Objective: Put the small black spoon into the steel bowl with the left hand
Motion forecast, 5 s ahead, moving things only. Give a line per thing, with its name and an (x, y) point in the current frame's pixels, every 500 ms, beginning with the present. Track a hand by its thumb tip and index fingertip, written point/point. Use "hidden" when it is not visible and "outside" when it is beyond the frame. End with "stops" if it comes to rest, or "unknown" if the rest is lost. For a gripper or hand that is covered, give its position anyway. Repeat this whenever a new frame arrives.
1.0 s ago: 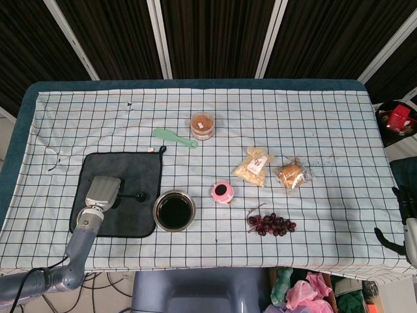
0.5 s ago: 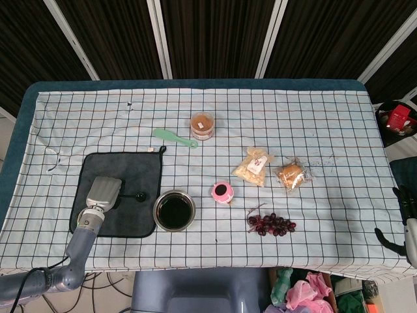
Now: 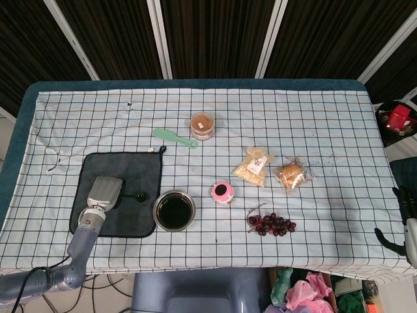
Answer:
small black spoon: (128, 196) (128, 198) (128, 198) (129, 194) (140, 186) (166, 176) hidden hidden hidden hidden (184, 204)
left robot hand: (119, 198)/(119, 192) (119, 196)/(120, 192) (119, 195)/(120, 191) (120, 191)/(121, 186) (131, 181)/(133, 176) (164, 165)/(160, 162) (190, 175)/(184, 173) (190, 185)/(184, 182) (184, 188)/(178, 185) (185, 188)/(179, 186) (194, 194)/(189, 192)
right robot hand: (376, 229)/(394, 188) (375, 229)/(392, 188) (375, 229)/(392, 188) (375, 229)/(392, 188) (375, 229)/(393, 188) (378, 230)/(397, 189) (382, 230)/(402, 189) stops

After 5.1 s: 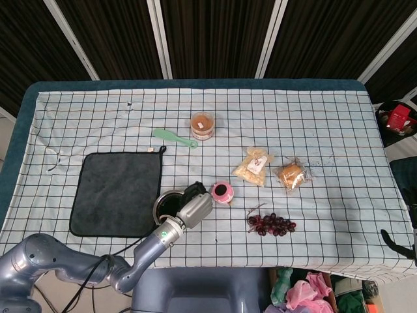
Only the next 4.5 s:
small black spoon: (184, 204) (182, 209) hidden hidden hidden hidden hidden hidden (169, 204) (169, 204)
left robot hand: (197, 195)/(191, 193) (191, 201)/(185, 199) (175, 196)/(169, 193) (180, 191)/(174, 188) (189, 196)/(182, 193) (180, 197)/(173, 194) (178, 191)/(169, 188) (182, 183)/(168, 181) (161, 176)/(143, 168) (95, 199)/(99, 160)
right robot hand: (382, 230)/(403, 189) (381, 230)/(401, 189) (379, 230)/(399, 189) (379, 230)/(400, 189) (381, 230)/(401, 189) (380, 230)/(400, 189) (380, 230)/(400, 189) (381, 231)/(402, 189) (381, 231)/(402, 190) (377, 230)/(394, 189)

